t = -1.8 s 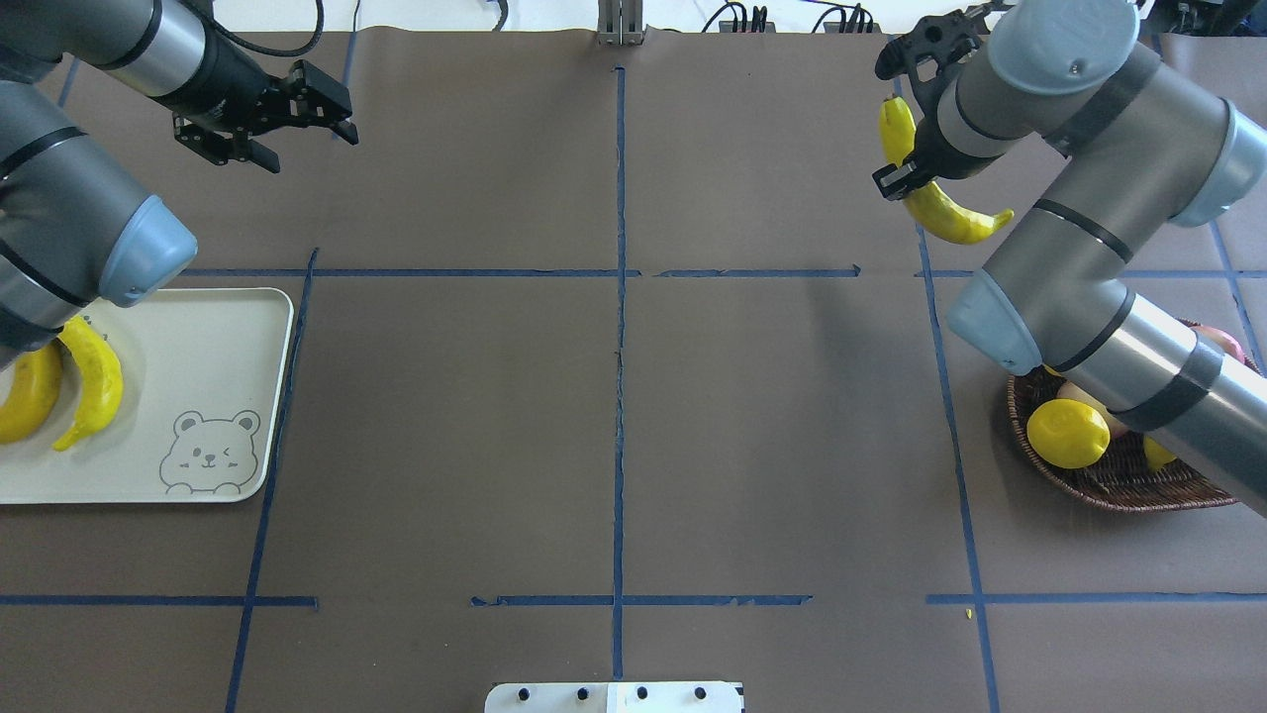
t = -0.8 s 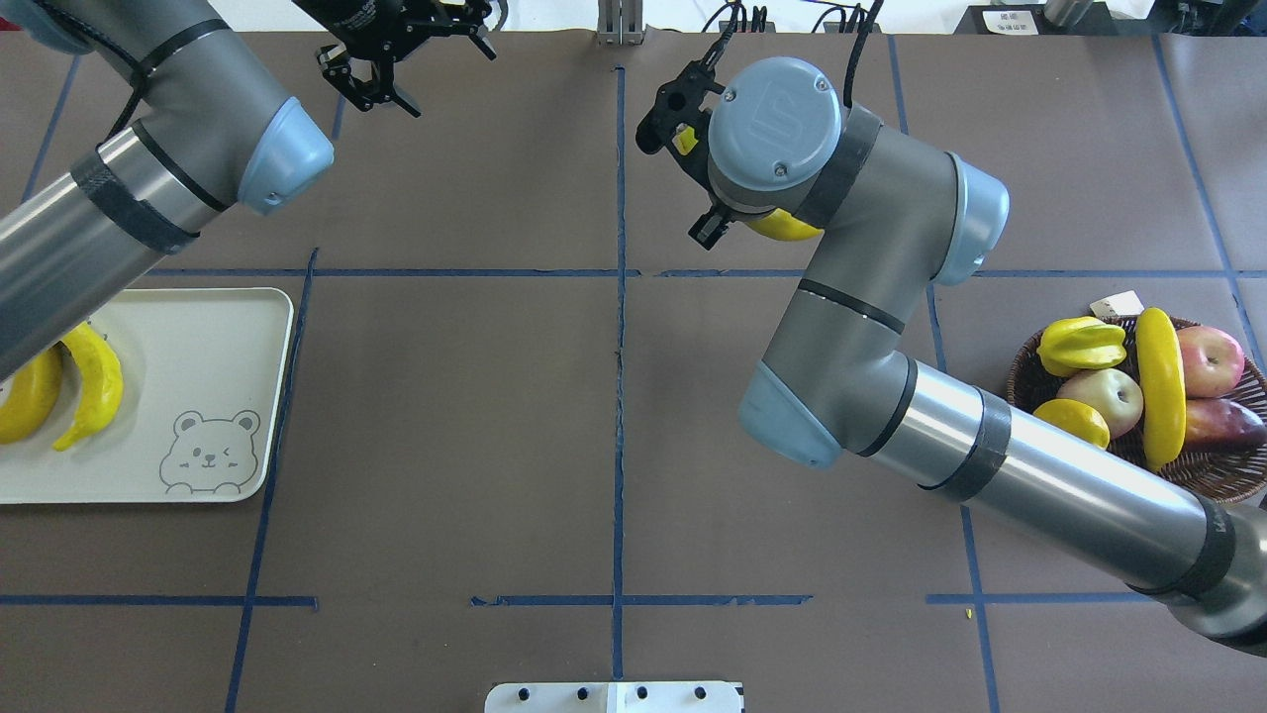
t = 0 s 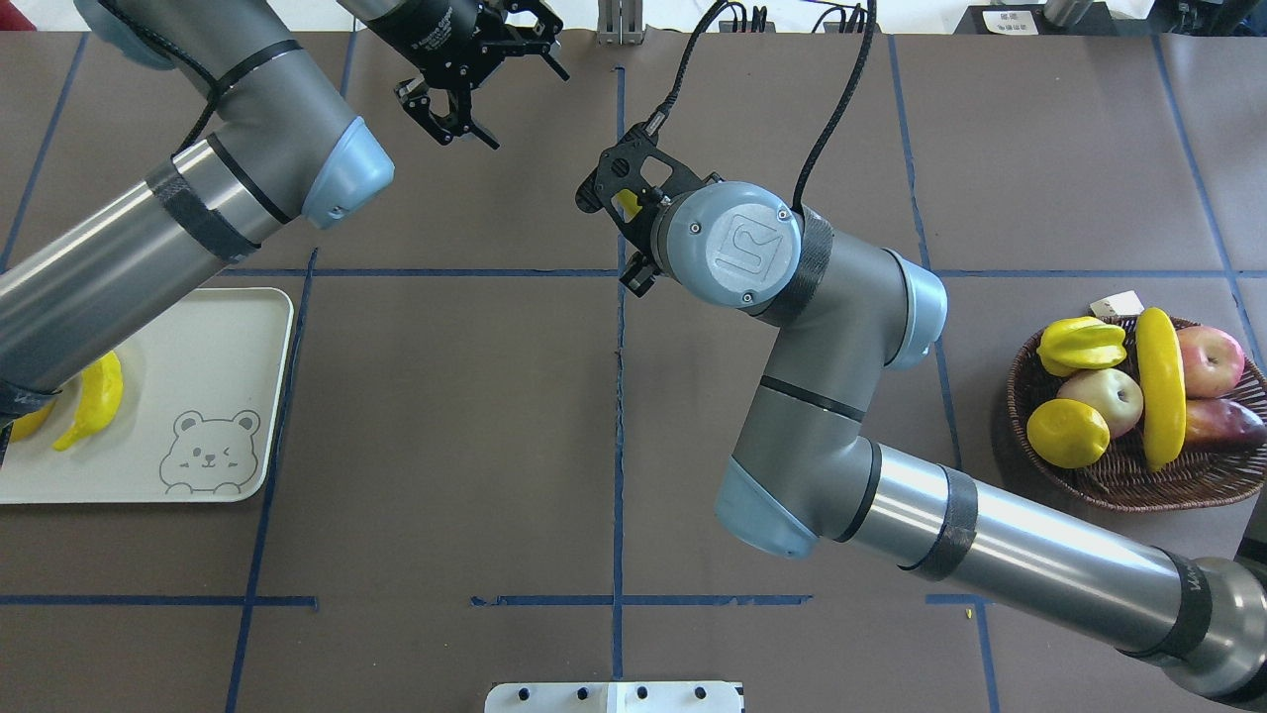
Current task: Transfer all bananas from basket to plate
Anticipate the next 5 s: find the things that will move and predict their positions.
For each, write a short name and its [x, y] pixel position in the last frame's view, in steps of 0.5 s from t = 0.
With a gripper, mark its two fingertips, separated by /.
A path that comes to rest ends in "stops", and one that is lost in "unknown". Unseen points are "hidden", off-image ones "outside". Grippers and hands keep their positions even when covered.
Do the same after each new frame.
curved yellow banana: [685, 232] [677, 231] [673, 227] [669, 226] [669, 226] [668, 227] [666, 228] [664, 229] stops
robot's left gripper: [496, 142]/[560, 81] [536, 167]/[600, 110] [544, 183]/[611, 134] [557, 211]/[622, 168] [571, 219]/[621, 187] [574, 219]/[622, 189] [579, 219]/[623, 191] [584, 217]/[622, 193] [589, 216]/[618, 197] stops
robot's right gripper: [655, 243]/[673, 222] [648, 243]/[666, 222] [644, 250]/[660, 229] [641, 252]/[657, 230] [640, 251]/[656, 229] [639, 251]/[655, 229] [638, 252]/[654, 230] [636, 256]/[651, 234] [634, 256]/[650, 235] [626, 262]/[653, 225] [611, 270]/[661, 203]

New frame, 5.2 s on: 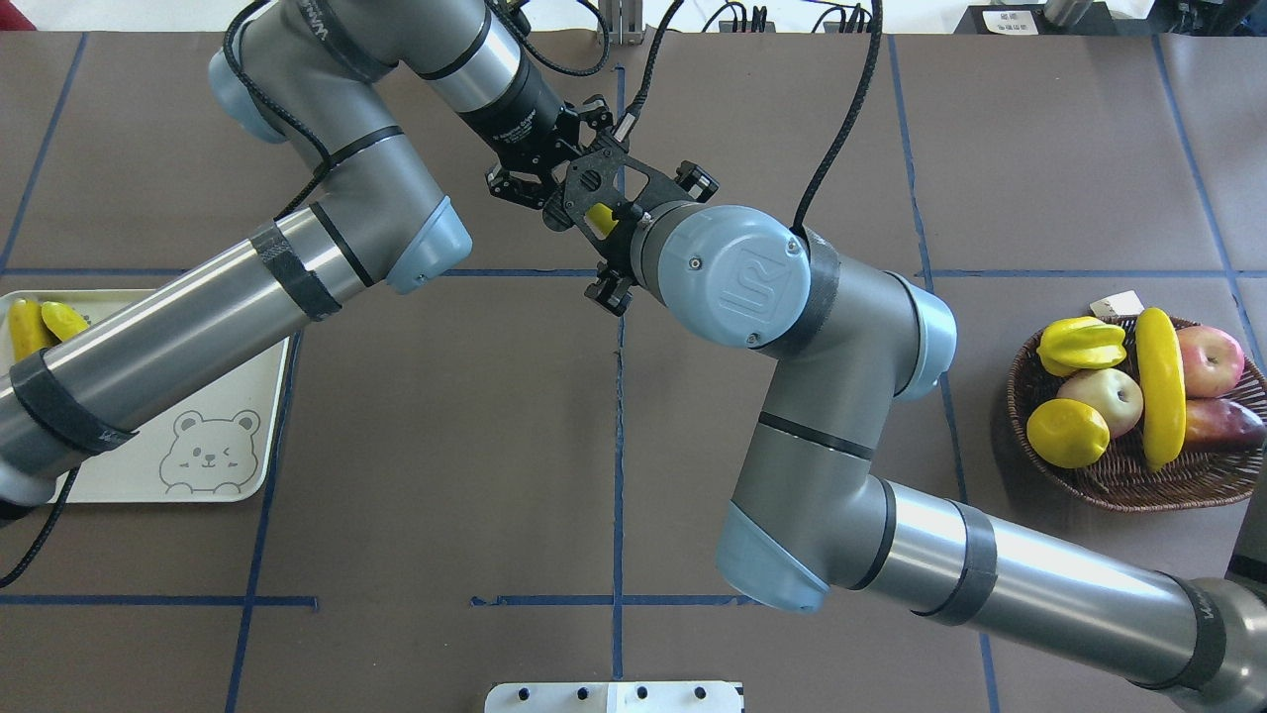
curved yellow banana: [653, 228] [524, 193] [378, 179] [257, 228] [170, 312] [118, 371] [137, 373] [156, 375] [172, 376] stops
robot's left gripper: [581, 210]/[607, 194] [477, 165]/[502, 147] [291, 127]/[313, 109] [196, 185]/[215, 171] [109, 262]/[126, 254] [57, 323]/[72, 321] [48, 332]/[79, 330] [38, 267]/[101, 264] [66, 165]/[156, 163] [163, 191]/[250, 187] [183, 198]/[267, 194]
robot's right gripper: [611, 266]/[662, 197] [658, 237]/[714, 168] [774, 187]/[836, 125] [842, 162]/[907, 107] [848, 159]/[914, 106] [851, 162]/[918, 109] [853, 165]/[919, 113] [852, 167]/[920, 118] [880, 179]/[949, 135] [1040, 223]/[1116, 189] [1147, 277]/[1238, 257]

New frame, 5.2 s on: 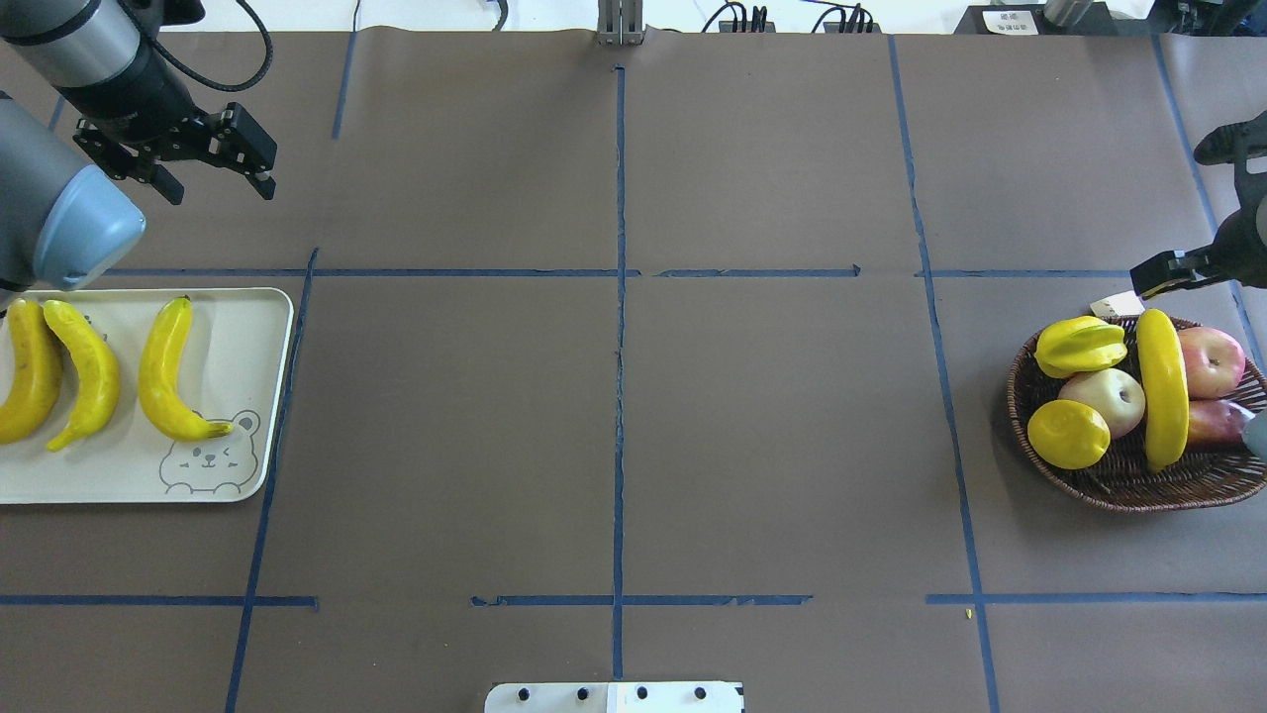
long yellow banana: [1162, 386] [1162, 386] [1162, 386] [1169, 390] [1172, 390] [1169, 390] [1214, 338] [1182, 281] [1080, 238] [929, 225] [797, 241]
robot's left gripper: [183, 198]/[268, 194] [183, 198]/[268, 194] [183, 199]/[268, 195] [190, 206]/[274, 202] [195, 211]/[279, 208] [200, 215]/[283, 212] [204, 217]/[287, 214] [212, 215]/[294, 212] [257, 200]/[335, 187] [323, 180]/[393, 150] [409, 166]/[473, 122]
robot's right gripper: [1148, 291]/[1239, 277] [1134, 336]/[1216, 322] [1123, 361]/[1193, 345] [1131, 367]/[1192, 352] [1140, 375]/[1194, 361] [1143, 375]/[1184, 363] [1183, 347]/[1225, 329] [1206, 269]/[1247, 242] [1049, 221]/[1087, 197] [897, 206]/[934, 194] [775, 220]/[807, 219]

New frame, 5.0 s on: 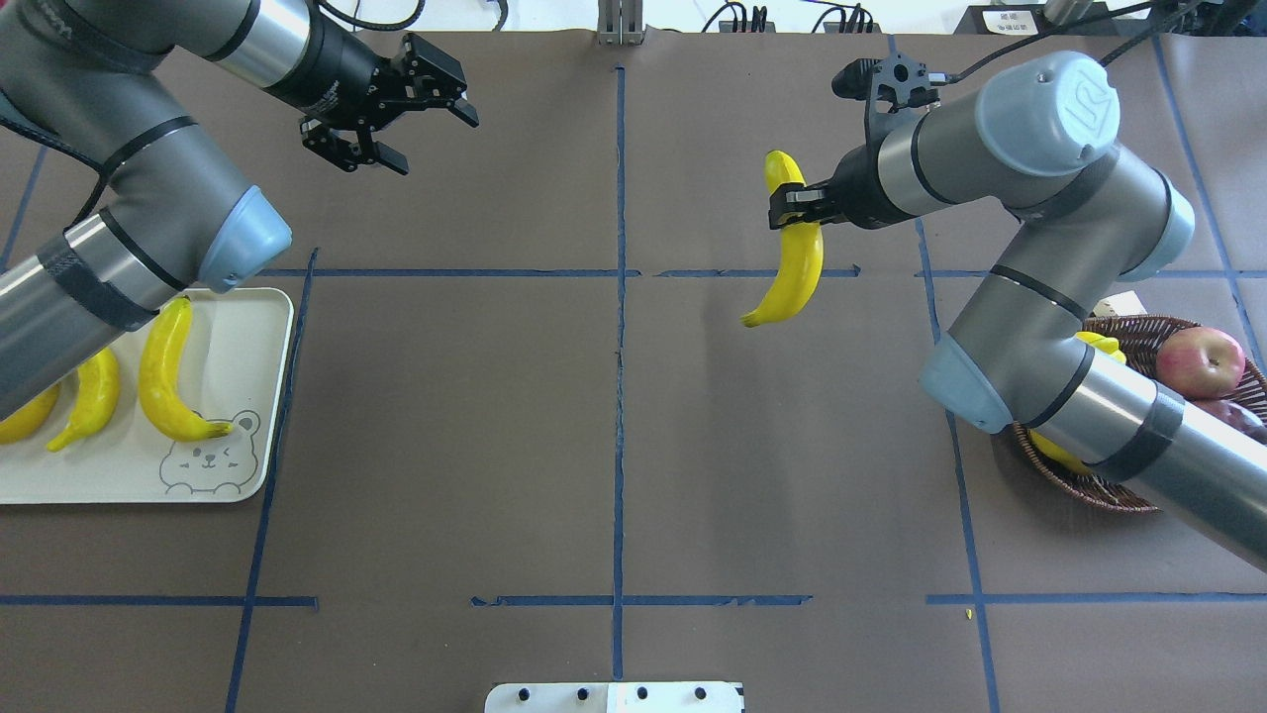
long yellow banana: [792, 242] [700, 233] [636, 230] [610, 232] [605, 236] [604, 240] [605, 242] [602, 242] [598, 242] [595, 242] [552, 244]
robot's left gripper: [412, 166]/[476, 122] [492, 166]/[556, 117] [536, 174]/[600, 122] [558, 191]/[623, 141] [574, 190]/[634, 146] [591, 191]/[631, 162] [597, 189]/[624, 170] [593, 191]/[620, 172] [589, 192]/[615, 173] [588, 191]/[614, 172] [546, 195]/[571, 176]
robot's right gripper: [771, 220]/[803, 219] [686, 212]/[719, 215] [621, 208]/[655, 210] [595, 205]/[631, 208] [588, 211]/[623, 213] [586, 210]/[622, 212] [587, 211]/[622, 213] [582, 195]/[653, 201] [632, 172]/[705, 181] [652, 164]/[724, 175] [703, 163]/[773, 176]

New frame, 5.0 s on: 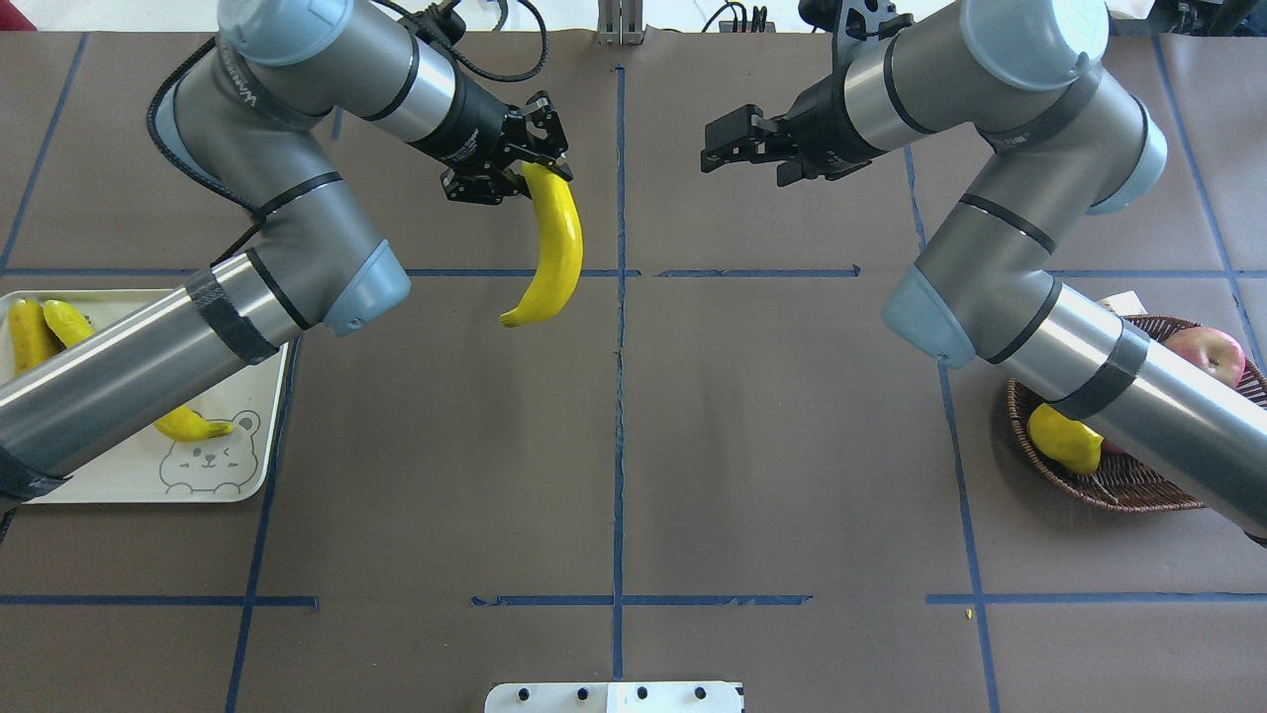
long yellow banana: [550, 244] [398, 252] [299, 271] [221, 336] [227, 367] stops
robot's left gripper: [540, 195]/[565, 176] [383, 203]/[406, 183] [280, 228]/[304, 209] [208, 290]/[236, 274] [223, 320]/[252, 307] [203, 310]/[249, 295] [94, 247]/[177, 240] outside outside outside outside
robot's right gripper: [707, 163]/[776, 176] [801, 161]/[872, 166] [862, 164]/[934, 158] [865, 172]/[937, 165] [856, 182]/[928, 174] [848, 188]/[919, 179] [877, 176]/[948, 164] [1012, 148]/[1082, 130] [1206, 153]/outside outside outside

